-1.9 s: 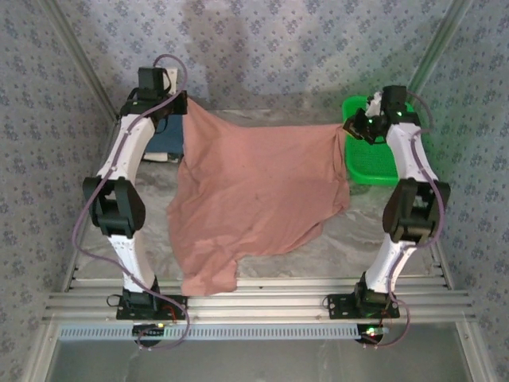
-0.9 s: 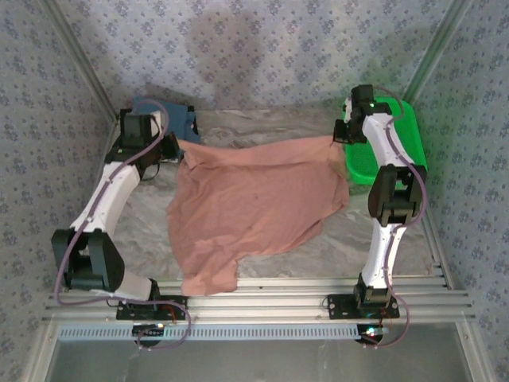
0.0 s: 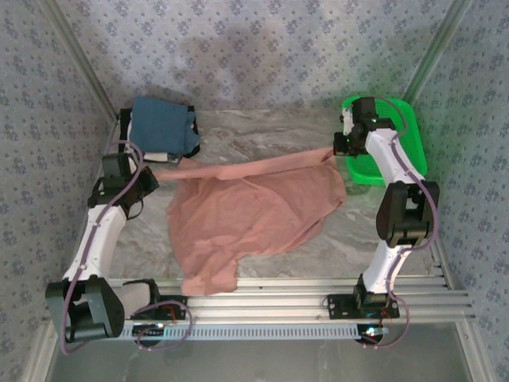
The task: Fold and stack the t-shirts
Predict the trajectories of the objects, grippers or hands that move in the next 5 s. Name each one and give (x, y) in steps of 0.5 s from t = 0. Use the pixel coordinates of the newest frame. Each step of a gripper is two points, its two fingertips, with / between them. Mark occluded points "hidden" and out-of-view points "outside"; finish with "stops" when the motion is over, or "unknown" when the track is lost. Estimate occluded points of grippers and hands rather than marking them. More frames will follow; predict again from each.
robot's left gripper: (152, 180)/(152, 180) (144, 161)/(144, 161) (144, 160)/(144, 160) (147, 162)/(147, 162) (151, 169)/(151, 169) (155, 178)/(155, 178) (153, 171)/(153, 171) (149, 158)/(149, 158) (154, 168)/(154, 168) (165, 198)/(165, 198) (168, 215)/(168, 215)
robot's right gripper: (339, 150)/(340, 150) (325, 140)/(326, 139) (326, 130)/(326, 130) (306, 169)/(306, 168) (297, 199)/(297, 198) (308, 194)/(308, 193) (324, 139)/(325, 138) (325, 119)/(325, 118) (324, 132)/(324, 132) (333, 155)/(333, 155) (336, 172)/(336, 172)

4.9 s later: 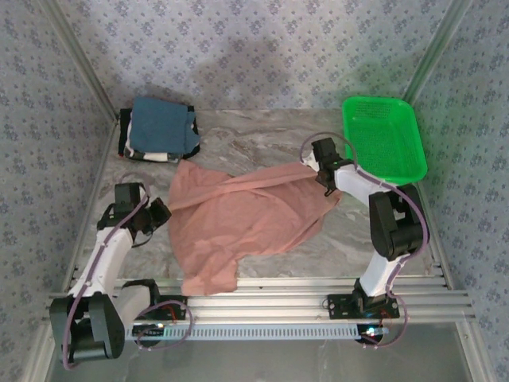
robot's left gripper: (168, 214)/(168, 214) (164, 210)/(164, 210) (180, 224)/(180, 224) (179, 240)/(182, 237) (163, 200)/(177, 187) (169, 190)/(181, 179) (184, 186)/(188, 182) (158, 181)/(158, 181) (152, 183)/(158, 177) (171, 188)/(184, 179) (181, 208)/(194, 204)
robot's right gripper: (336, 171)/(336, 170) (337, 171)/(338, 171) (338, 171)/(339, 170) (338, 172)/(339, 170) (320, 153)/(336, 143) (299, 169)/(312, 168) (300, 176)/(312, 178) (308, 177)/(320, 180) (309, 171)/(322, 174) (290, 154)/(307, 155) (272, 170)/(294, 165)

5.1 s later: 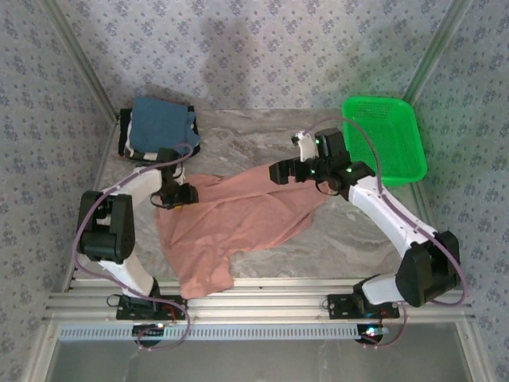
pink t-shirt: (233, 216) (233, 216) (233, 216) (233, 216) (233, 216) (233, 216) (233, 216) (233, 211) (233, 201) stops
robot's left gripper: (182, 206)/(194, 202) (189, 204)/(191, 204) (200, 222)/(201, 222) (216, 235)/(219, 235) (205, 217)/(219, 211) (181, 247)/(193, 237) (186, 271)/(197, 262) (191, 247)/(193, 245) (182, 231)/(195, 222) (172, 250)/(187, 237) (185, 268)/(200, 259)
robot's right gripper: (270, 171)/(292, 165) (270, 170)/(292, 163) (271, 169)/(294, 163) (270, 172)/(293, 167) (273, 178)/(296, 174) (296, 223)/(318, 228) (300, 220)/(314, 226) (306, 218)/(308, 219) (307, 205)/(308, 206) (315, 199)/(315, 199) (315, 199)/(316, 199)

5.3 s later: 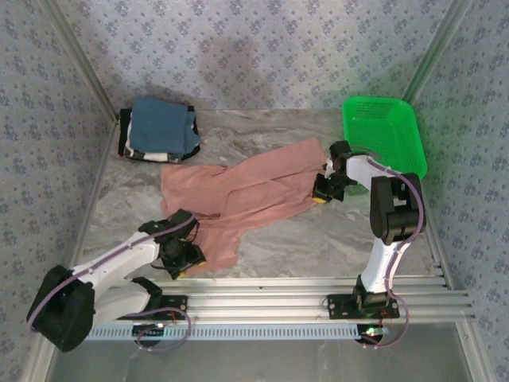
robot's left gripper: (185, 272)/(200, 263) (187, 273)/(193, 270) (181, 243)/(181, 243) (172, 231)/(172, 231) (172, 219)/(172, 219) (177, 211)/(177, 211) (178, 213)/(178, 213) (176, 215)/(176, 215) (169, 214)/(169, 214) (159, 218)/(159, 218) (151, 244)/(151, 244)
robot's right gripper: (315, 199)/(316, 199) (315, 199)/(316, 199) (317, 204)/(318, 204) (317, 201)/(317, 201) (301, 181)/(306, 181) (305, 186)/(318, 184) (301, 206)/(312, 203) (302, 202)/(310, 199) (312, 194)/(314, 193) (337, 193)/(337, 193) (353, 209)/(354, 209)

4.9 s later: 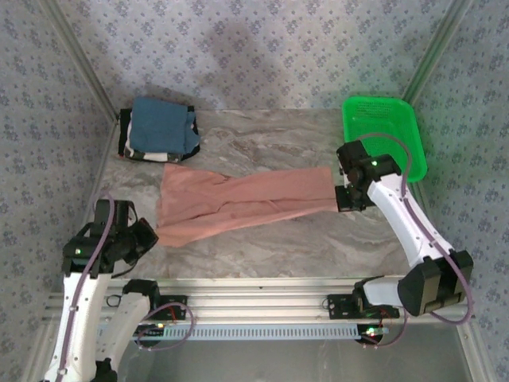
pink t-shirt: (237, 201) (244, 205) (249, 209) stops
robot's left gripper: (153, 238)/(153, 238) (154, 234)/(154, 234) (160, 209)/(160, 209) (162, 200)/(162, 200) (166, 195)/(166, 195) (165, 188)/(178, 181) (172, 223)/(185, 206) (185, 227)/(194, 214) (189, 221)/(193, 215) (194, 199)/(194, 199) (198, 187)/(203, 181)
robot's right gripper: (351, 206)/(352, 206) (348, 209)/(349, 209) (341, 199)/(342, 199) (339, 193)/(340, 193) (336, 193)/(337, 193) (323, 180)/(337, 179) (298, 168)/(322, 167) (292, 185)/(315, 186) (292, 186)/(315, 186) (294, 187)/(317, 187) (295, 197)/(318, 197)

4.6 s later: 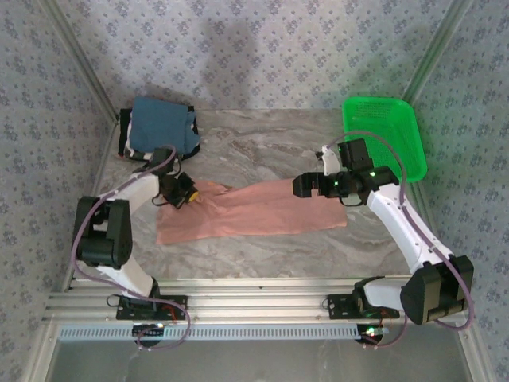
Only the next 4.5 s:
pink t-shirt: (250, 208) (250, 207) (250, 207) (250, 207) (253, 204) (254, 199) (245, 196) (232, 198) stops
robot's left gripper: (195, 195)/(195, 195) (196, 188)/(205, 178) (165, 195)/(179, 176) (167, 248)/(181, 228) (176, 224)/(180, 218) (195, 185)/(197, 184) (223, 141)/(225, 140) (216, 137)/(225, 127) (172, 145)/(188, 129) (181, 264)/(197, 249)
robot's right gripper: (294, 189)/(317, 188) (296, 198)/(319, 198) (317, 210)/(342, 219) (315, 210)/(339, 219) (305, 197)/(318, 200) (306, 215)/(314, 216) (257, 233)/(265, 237) (220, 241)/(232, 250) (250, 226)/(271, 232) (254, 261)/(272, 265)

